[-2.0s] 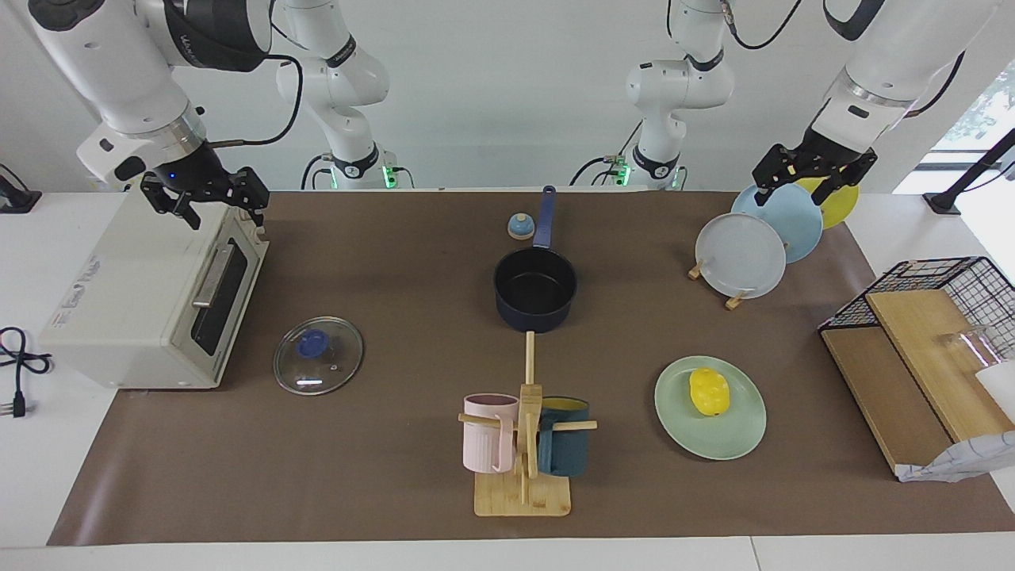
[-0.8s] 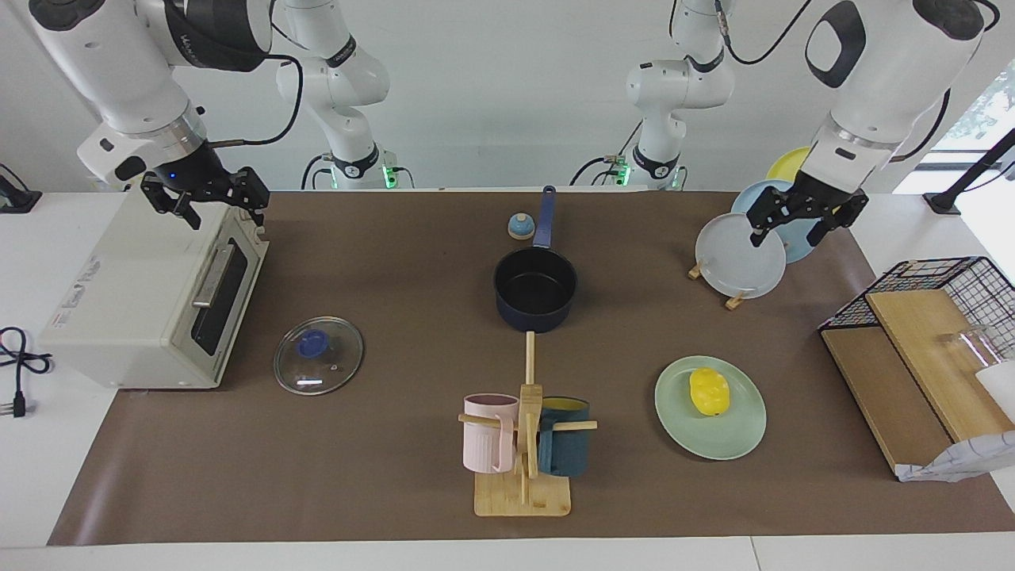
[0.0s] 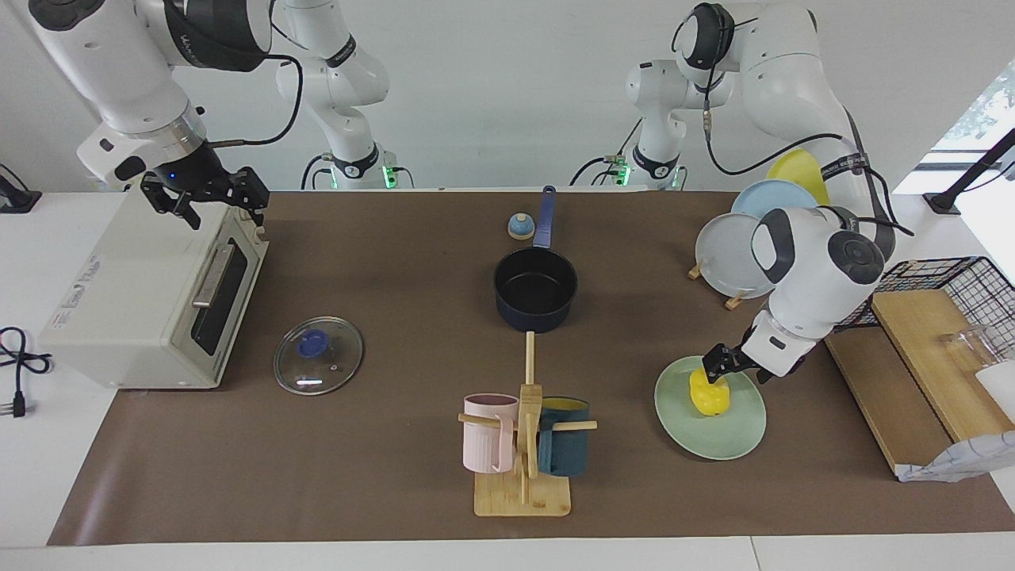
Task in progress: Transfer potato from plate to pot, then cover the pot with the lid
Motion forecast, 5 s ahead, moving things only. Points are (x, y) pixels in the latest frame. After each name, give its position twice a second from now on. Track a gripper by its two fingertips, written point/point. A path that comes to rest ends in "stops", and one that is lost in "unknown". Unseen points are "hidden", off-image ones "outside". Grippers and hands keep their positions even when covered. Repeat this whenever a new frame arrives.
yellow potato: (709, 392) (710, 393) (715, 387) (720, 380) (717, 347) (668, 248) (589, 238) (556, 270) (542, 281) (534, 284) (531, 285)
glass lid with blue knob: (317, 354) (317, 354) (317, 354) (317, 354) (317, 354) (317, 354) (317, 354) (317, 354) (319, 354) (325, 352) (343, 346)
robot's left gripper: (712, 378)/(758, 377) (696, 389)/(742, 390) (694, 392)/(740, 393) (698, 394)/(729, 395) (705, 349)/(738, 347) (649, 228)/(682, 225) (568, 239)/(598, 236) (534, 276)/(563, 274) (525, 285)/(554, 284) (519, 285)/(546, 285) (517, 289)/(545, 289)
robot's right gripper: (200, 225)/(258, 222) (200, 225)/(259, 222) (205, 227)/(263, 222) (245, 285)/(299, 276) (279, 339)/(328, 330) (286, 347)/(333, 336) (292, 354)/(338, 344) (293, 353)/(338, 343) (300, 354)/(332, 346) (302, 353)/(334, 344) (323, 346)/(356, 335)

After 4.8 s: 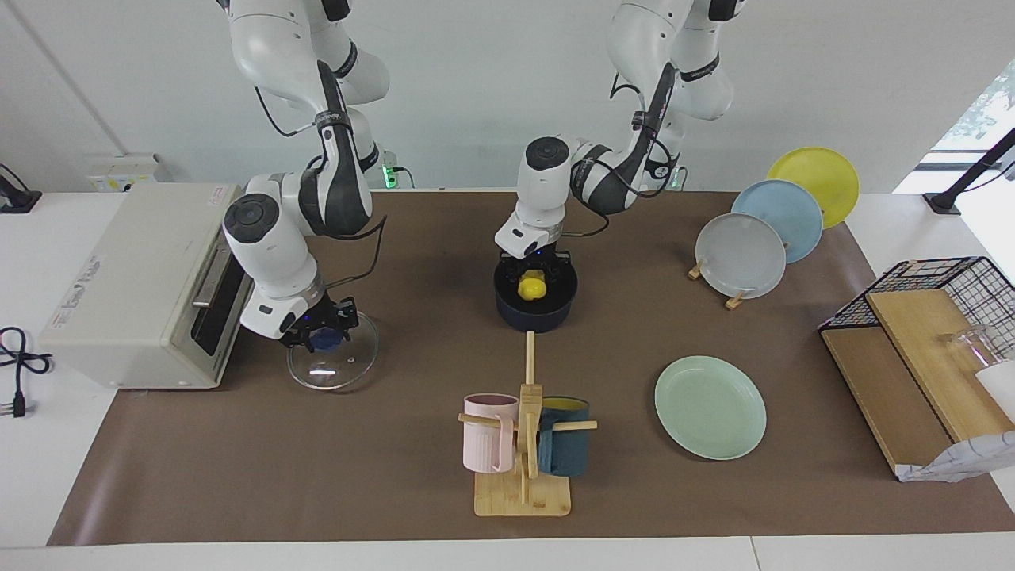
glass lid with blue knob: (333, 349) (355, 343) (369, 339) (397, 326) (459, 303) (521, 281) (527, 278) stops
robot's left gripper: (517, 286)/(544, 286) (516, 289)/(544, 289) (513, 289)/(550, 289) (543, 276)/(587, 275) (649, 222)/(700, 220) (753, 193)/(806, 195) (769, 188)/(824, 189) (763, 226)/(816, 226) (764, 217)/(818, 217) (758, 212)/(811, 213) (758, 212)/(811, 212)
robot's right gripper: (313, 349)/(345, 339) (338, 342)/(371, 332) (349, 338)/(382, 330) (377, 325)/(410, 319) (470, 286)/(503, 284) (507, 274)/(538, 272) (513, 271)/(543, 268) stops

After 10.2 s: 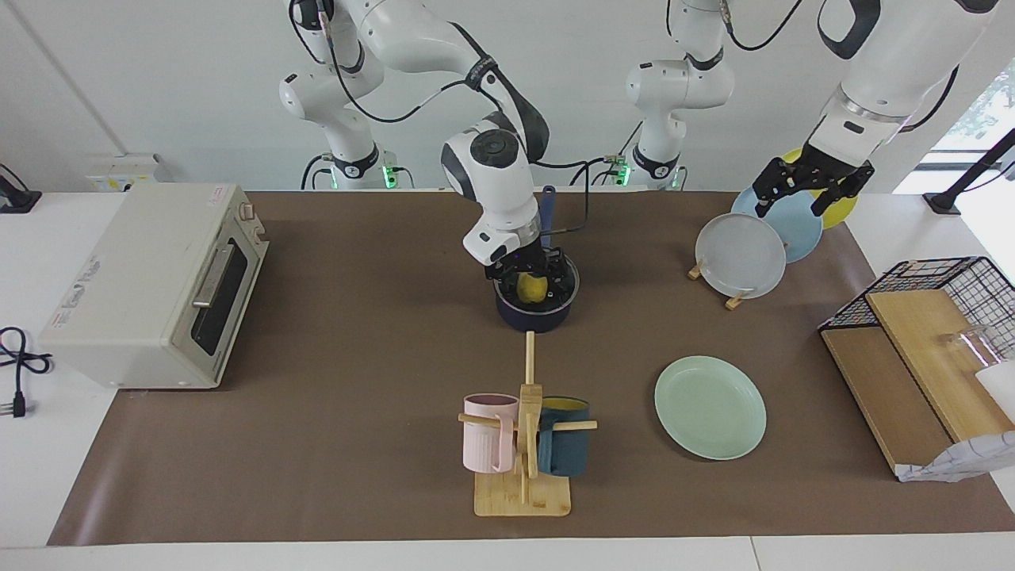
robot's right gripper: (509, 289)/(552, 289) (500, 286)/(545, 286) (468, 273)/(518, 272) (330, 234)/(387, 234) (266, 214)/(323, 215) (232, 223)/(288, 223) stops

